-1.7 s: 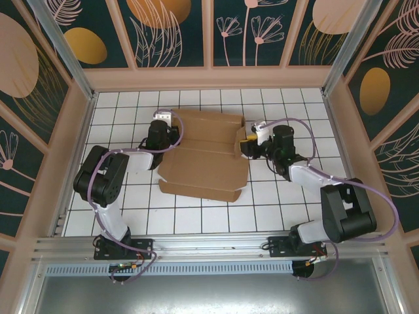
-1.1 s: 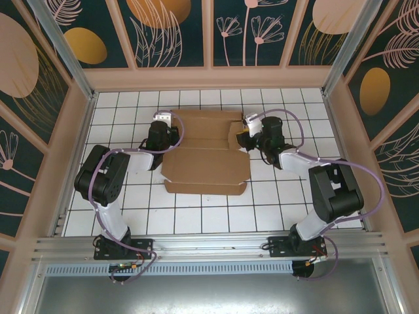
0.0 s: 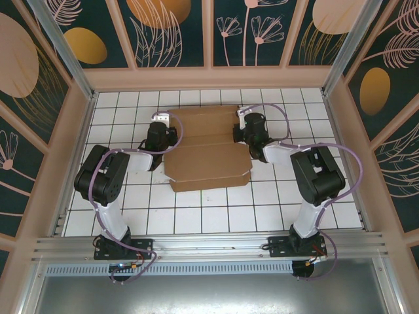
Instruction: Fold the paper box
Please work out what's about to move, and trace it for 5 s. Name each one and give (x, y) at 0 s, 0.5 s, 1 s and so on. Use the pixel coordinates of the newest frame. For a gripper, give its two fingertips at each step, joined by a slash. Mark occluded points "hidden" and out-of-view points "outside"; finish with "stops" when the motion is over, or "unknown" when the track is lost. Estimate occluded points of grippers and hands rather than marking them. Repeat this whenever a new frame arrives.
brown cardboard box: (207, 148) (208, 148) (208, 148) (209, 148) (209, 149) (208, 151) (208, 152) (208, 152) (206, 153) (196, 162) (197, 160)
robot's left gripper: (171, 128)/(171, 128) (171, 128)/(171, 128) (171, 129)/(172, 129) (172, 129)/(173, 129) (172, 129)/(173, 129) (173, 129)/(174, 129) (175, 130)/(175, 130) (176, 129)/(176, 129) (181, 116)/(181, 116) (178, 122)/(179, 122) (171, 137)/(179, 142)
robot's right gripper: (238, 124)/(238, 124) (234, 123)/(238, 122) (237, 120)/(237, 120) (238, 119)/(238, 119) (238, 118)/(239, 118) (232, 121)/(240, 120) (228, 125)/(244, 122) (234, 136)/(252, 128) (249, 126)/(269, 121) (252, 123)/(272, 118) (246, 128)/(265, 123)

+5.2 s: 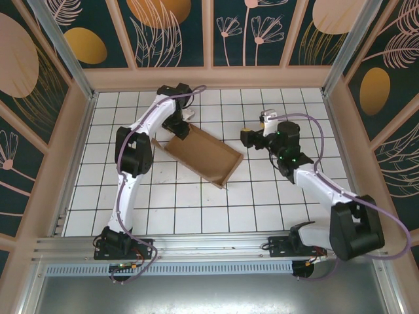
brown cardboard box: (200, 156) (200, 156) (205, 151) (215, 143) (221, 141) (215, 139) (190, 132) (183, 130) (184, 130) (184, 130) (188, 134)
robot's left gripper: (172, 133)/(180, 138) (167, 111)/(187, 120) (123, 95)/(149, 92) (122, 99)/(147, 93) (130, 109)/(153, 104) (124, 113)/(147, 105) (114, 114)/(137, 103) (116, 122)/(139, 112) (117, 126)/(140, 117) stops
robot's right gripper: (243, 130)/(260, 124) (226, 124)/(241, 117) (204, 134)/(218, 127) (239, 134)/(255, 134) (264, 135)/(279, 139) (233, 158)/(247, 158) (198, 158)/(212, 156) (221, 125)/(234, 117) (217, 111)/(225, 105) (216, 115)/(219, 113) (225, 120)/(225, 120)

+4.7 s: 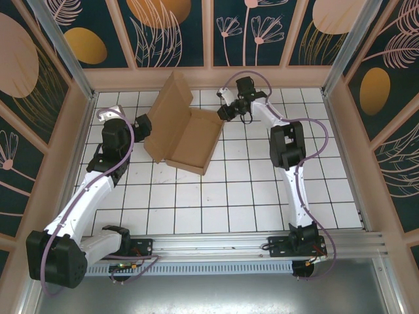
brown cardboard box: (183, 130) (191, 137) (198, 145) (203, 148) (205, 142) (208, 137) (209, 133) stops
robot's left gripper: (119, 126)/(142, 117) (122, 126)/(145, 118) (129, 137)/(151, 129) (127, 139)/(149, 131) (122, 136)/(145, 128) (124, 137)/(146, 129) (148, 147)/(164, 143) (166, 150)/(176, 150) (170, 149)/(176, 149) (158, 136)/(180, 136) (155, 110)/(178, 113)
robot's right gripper: (218, 115)/(219, 114) (235, 127)/(235, 127) (244, 149)/(256, 147) (237, 138)/(247, 132) (236, 142)/(238, 140) (245, 140)/(245, 140) (246, 142)/(247, 142) (243, 143)/(244, 143) (242, 143)/(244, 143) (234, 135)/(251, 134) (248, 112)/(268, 109)

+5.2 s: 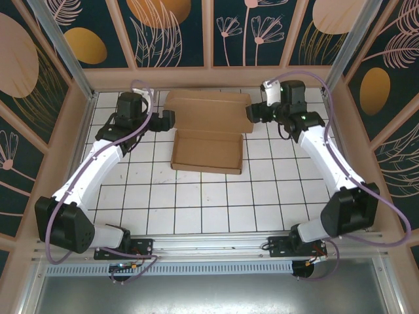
brown cardboard box: (209, 132) (209, 132) (208, 131) (208, 131) (206, 132) (204, 134) (204, 136) (205, 138) (206, 140) stops
robot's left gripper: (147, 112)/(171, 114) (144, 115)/(167, 118) (144, 117)/(168, 120) (145, 119)/(168, 123) (147, 95)/(166, 103) (157, 98)/(169, 107) (160, 110)/(166, 116) (152, 101)/(163, 112) (161, 99)/(169, 109) (164, 109)/(166, 112) (166, 113)/(167, 115)
robot's right gripper: (249, 109)/(268, 102) (251, 104)/(260, 99) (249, 108)/(253, 105) (251, 109)/(251, 109) (249, 111)/(249, 111) (246, 115)/(246, 115) (247, 115)/(247, 115) (249, 119)/(249, 119) stops

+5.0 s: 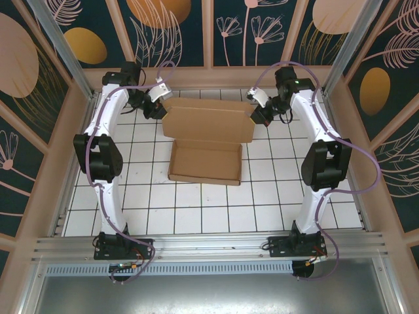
brown cardboard box: (208, 141) (208, 140) (208, 141) (208, 141) (206, 137) (202, 132) (203, 131) (203, 129) (203, 132) (202, 138) (203, 143)
robot's left gripper: (166, 113)/(167, 115) (167, 115)/(167, 115) (166, 116)/(166, 116) (166, 116)/(166, 116) (167, 115)/(167, 115) (161, 108)/(161, 108) (167, 108)/(167, 108) (169, 108)/(169, 108) (168, 113)/(168, 113) (169, 121)/(169, 121) (168, 129)/(168, 129)
robot's right gripper: (251, 119)/(251, 119) (249, 120)/(252, 117) (249, 118)/(251, 115) (249, 120)/(250, 118) (249, 119)/(249, 119) (240, 112)/(240, 112) (240, 104)/(240, 104) (238, 112)/(238, 112) (237, 118)/(237, 118) (237, 127)/(237, 127) (233, 132)/(236, 132)

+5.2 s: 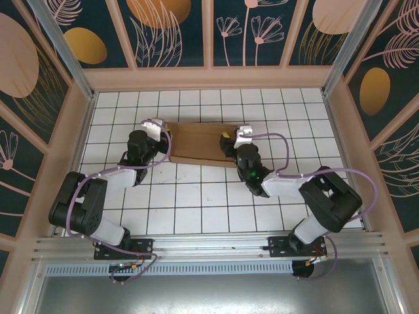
brown cardboard box: (204, 144) (211, 148) (211, 150) (212, 152) (213, 152) (217, 150) (224, 148) (230, 145) (230, 147) (230, 149) (229, 153)
robot's left gripper: (169, 130)/(169, 130) (175, 131)/(175, 131) (179, 131)/(179, 131) (178, 133)/(180, 134) (161, 140)/(181, 147) (158, 127)/(178, 128) (177, 145)/(189, 143) (182, 143)/(195, 139) (190, 149)/(200, 145) (197, 147)/(200, 146) (195, 147)/(196, 146)
robot's right gripper: (226, 133)/(238, 131) (228, 136)/(246, 133) (240, 147)/(259, 143) (234, 123)/(253, 119) (225, 132)/(241, 130) (229, 150)/(245, 149) (241, 138)/(257, 138) (251, 128)/(266, 130) (254, 151)/(268, 155) (256, 151)/(268, 158) (262, 145)/(272, 154)

